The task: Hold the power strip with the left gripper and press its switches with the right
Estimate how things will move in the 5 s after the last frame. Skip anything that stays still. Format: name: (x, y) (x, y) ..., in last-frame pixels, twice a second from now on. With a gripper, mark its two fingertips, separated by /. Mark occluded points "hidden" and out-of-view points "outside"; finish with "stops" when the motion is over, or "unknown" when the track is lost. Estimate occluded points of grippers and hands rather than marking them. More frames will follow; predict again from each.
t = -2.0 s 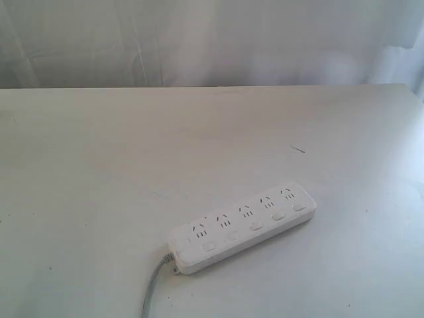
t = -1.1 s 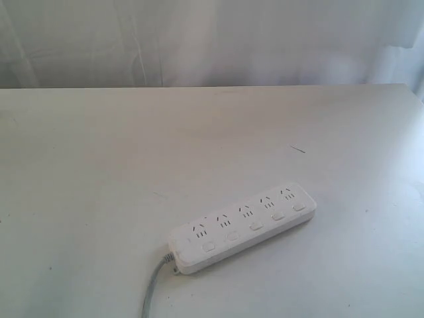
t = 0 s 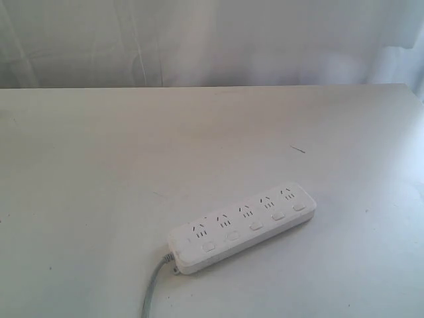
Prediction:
robot's left gripper: outside outside outside (13, 302)/(14, 306) outside outside outside outside outside (96, 145)/(98, 148) (161, 162)/(175, 203)

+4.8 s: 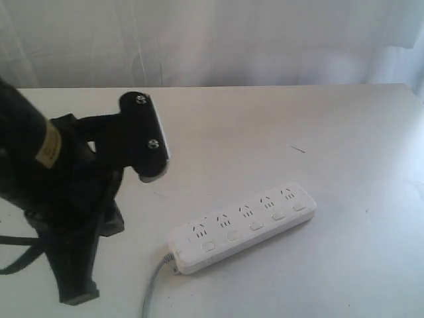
white power strip: (242, 228) (242, 228) (242, 228) (242, 228) (242, 228) (242, 228) (242, 228) (242, 228) (242, 228) (229, 237) (216, 246)
robot's left gripper: (143, 166)/(145, 170) (183, 151)/(210, 219) (215, 146)/(239, 211) (220, 143)/(248, 211) (224, 142)/(254, 209) (220, 169)/(251, 231) (225, 169)/(257, 228) (232, 171)/(264, 228) (228, 178)/(258, 236) (237, 188)/(271, 244) (223, 201)/(241, 250)

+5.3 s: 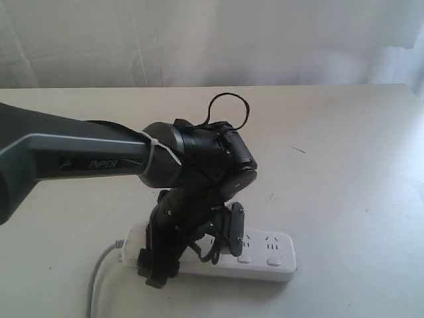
white power strip: (209, 252) (257, 262) (239, 245) (231, 249) (230, 253) (229, 254) (229, 254) (230, 255) (230, 257) (230, 259) (226, 260)
robot's left gripper: (197, 182)/(190, 232) (239, 187)/(236, 237) (213, 162)/(217, 210) (206, 180)/(209, 228) (206, 181)/(210, 229) (203, 185)/(208, 232) (203, 185)/(208, 233) (204, 186)/(209, 233) (206, 189)/(213, 236) (207, 191)/(216, 238) (195, 188)/(193, 237)
robot's right gripper: outside outside outside outside outside outside outside outside (399, 119)/(399, 119) (283, 164)/(283, 164) (224, 252)/(224, 252)

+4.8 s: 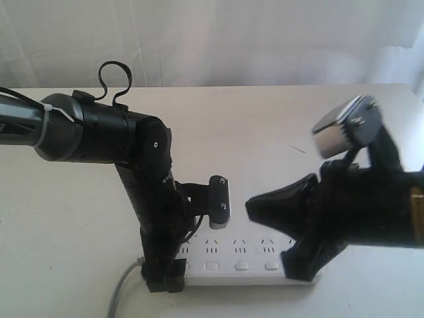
white power strip: (231, 260) (220, 261) (216, 261) (217, 260) (217, 259) (215, 260) (215, 260) (213, 261) stops
robot's left gripper: (204, 190)/(209, 238) (193, 187)/(190, 236) (194, 187)/(192, 236) (194, 187)/(194, 235) (194, 187)/(195, 235) (194, 188)/(194, 236) (193, 188)/(194, 237) (193, 189)/(194, 237) (190, 193)/(190, 242) stops
robot's right gripper: (242, 212)/(242, 212) (222, 274)/(222, 274) (218, 265)/(218, 265) (218, 268)/(218, 268) (217, 249)/(217, 249) (214, 264)/(214, 264) (219, 272)/(219, 272) (224, 263)/(224, 263) (245, 238)/(245, 238) (252, 264)/(252, 264) (239, 258)/(239, 258)

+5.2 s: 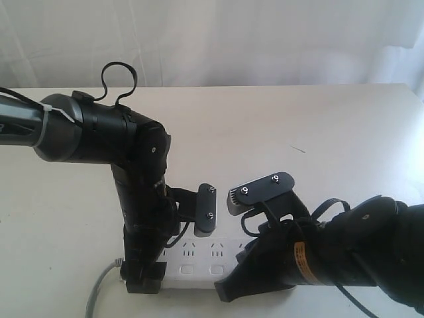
robot's right gripper: (239, 259)/(239, 259) (247, 275)/(247, 275) (243, 270)/(243, 269) (252, 227)/(252, 227) (274, 256)/(274, 256) (272, 259)/(272, 259) (272, 267)/(272, 267) (260, 251)/(260, 251) (272, 267)/(272, 267) (272, 272)/(272, 272) (268, 262)/(268, 262)

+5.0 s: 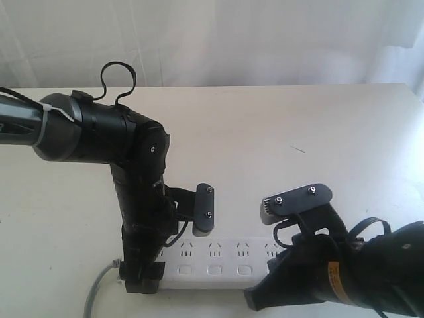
robot's left gripper: (187, 193)/(187, 242) (187, 194)/(187, 242) (183, 187)/(187, 247) (184, 93)/(203, 154) outside/(155, 0) outside outside (78, 45)/(81, 48) (54, 84)/(57, 87) (53, 80)/(56, 83) (53, 80)/(56, 83)
robot's right gripper: (268, 262)/(268, 262) (321, 130)/(321, 130) (340, 113)/(340, 113) (340, 114)/(340, 114) (340, 114)/(340, 114) (367, 98)/(367, 98) outside outside outside outside outside

